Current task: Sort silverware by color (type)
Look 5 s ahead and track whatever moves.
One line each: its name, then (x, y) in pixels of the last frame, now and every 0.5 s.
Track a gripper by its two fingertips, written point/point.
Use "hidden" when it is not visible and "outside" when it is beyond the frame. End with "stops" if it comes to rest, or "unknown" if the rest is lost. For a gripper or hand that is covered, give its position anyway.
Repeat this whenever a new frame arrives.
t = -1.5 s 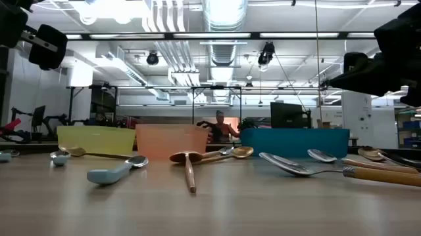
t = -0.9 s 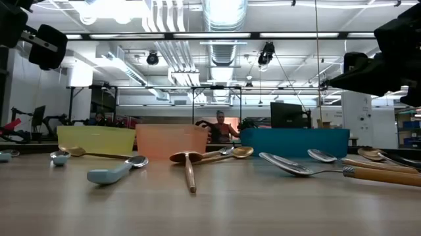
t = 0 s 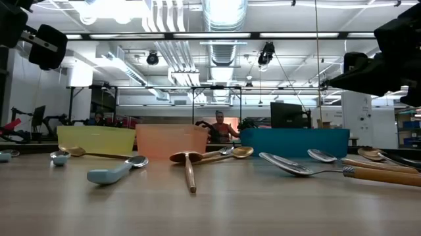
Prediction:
robot's right gripper: (333, 98)/(332, 97) (333, 98)/(332, 97) (333, 98)/(332, 97) (333, 97)/(332, 97) (333, 98)/(332, 97) (327, 66)/(327, 66) (323, 33)/(323, 34) (303, 34)/(303, 34) (285, 80)/(285, 80) (277, 99)/(277, 99) (271, 82)/(271, 82)

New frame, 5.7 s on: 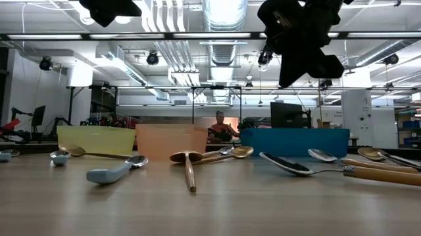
robot's left gripper: (140, 14)/(140, 14) (120, 12)/(119, 12) (110, 7)/(110, 7) (113, 8)/(113, 8) (115, 9)/(115, 9) (115, 8)/(115, 8) (116, 6)/(116, 5) (118, 9)/(118, 9) stops
robot's right gripper: (283, 85)/(283, 85) (277, 86)/(277, 86) (319, 112)/(319, 112) (342, 130)/(343, 130) (341, 135)/(342, 135) (335, 136)/(335, 136) (319, 135)/(319, 135) (280, 127)/(280, 127) (224, 95)/(227, 100) (219, 90)/(232, 107) (303, 125)/(324, 132)

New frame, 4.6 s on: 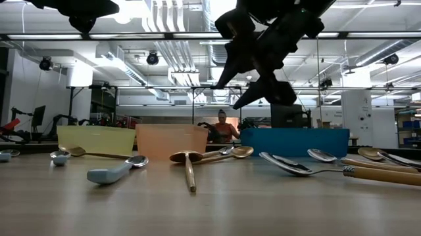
silver spoon with wooden handle: (362, 162) (362, 162) (362, 162) (353, 161) (352, 161) (354, 161) (351, 161) (279, 109) (273, 96) (271, 93) (280, 109)
robot's left gripper: (119, 11)/(118, 11) (119, 11)/(119, 11) (119, 11)/(119, 11) (119, 11)/(119, 11) (119, 11)/(119, 11) (119, 11)/(119, 11) (119, 11)/(119, 11) (119, 11)/(119, 11) (119, 11)/(119, 11) (123, 22)/(123, 22) (136, 30)/(136, 30)
robot's right gripper: (220, 87)/(235, 105) (322, 133)/(341, 135) (340, 155)/(358, 155) (321, 159)/(330, 160) (324, 166)/(333, 167) (328, 168)/(331, 168) (321, 162)/(322, 163) (257, 105)/(257, 105) (245, 83)/(245, 83) (260, 90)/(260, 90) (274, 111)/(274, 111)

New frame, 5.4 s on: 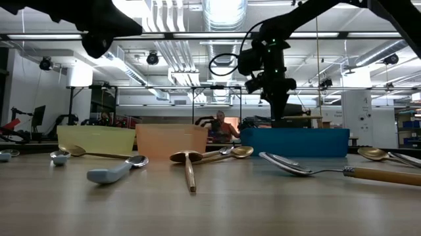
robot's left gripper: (141, 32)/(141, 32) (143, 35)/(143, 35) (143, 35)/(143, 35) (143, 35)/(143, 35) (144, 41)/(144, 40) (145, 46)/(145, 46) (147, 57)/(147, 57) (138, 59)/(138, 58) (100, 70)/(101, 70) (65, 94)/(66, 94) (70, 132)/(71, 132)
robot's right gripper: (279, 120)/(279, 120) (269, 130)/(269, 130) (271, 142)/(271, 142) (270, 144)/(270, 144) (271, 144)/(270, 144) (265, 129)/(265, 129) (226, 81)/(226, 82) (198, 69)/(197, 70) (203, 68)/(202, 69) (218, 47)/(217, 47) (221, 43)/(221, 43)

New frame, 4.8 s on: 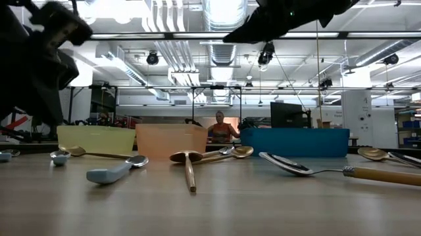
robot's left gripper: (59, 125)/(60, 124) (80, 135)/(81, 135) (62, 127)/(62, 127) (54, 113)/(54, 113) (51, 135)/(54, 135) (51, 146)/(72, 145) (51, 154)/(73, 154) (52, 155)/(73, 155) (55, 156)/(68, 156) (56, 156)/(66, 156) (59, 156)/(62, 157)
robot's right gripper: (223, 41)/(222, 41) (221, 48)/(220, 48) stops

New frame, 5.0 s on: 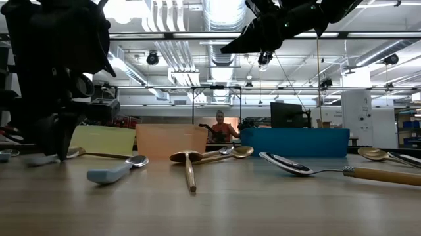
spoon with grey-blue handle: (52, 158) (43, 149) (63, 113) (84, 98) (101, 89) (137, 90) (155, 90) (166, 90) (175, 97) (181, 107) (183, 113)
robot's left gripper: (59, 156)/(62, 157) (58, 145)/(58, 145) (80, 112)/(80, 112) (99, 98)/(99, 98) (113, 89)/(113, 89) (144, 88)/(145, 88) (160, 88)/(160, 88) (170, 86)/(170, 86) (181, 94)/(181, 94) (186, 104)/(187, 104) (184, 113)/(185, 112)
robot's right gripper: (221, 51)/(221, 52) (221, 52)/(221, 52) (221, 52)/(221, 52) (223, 57)/(223, 57) (226, 63)/(226, 63) (226, 64)/(226, 64) (241, 79)/(240, 79) (246, 80)/(245, 80) (247, 76)/(246, 76) (253, 70)/(252, 70) (255, 74)/(254, 74)

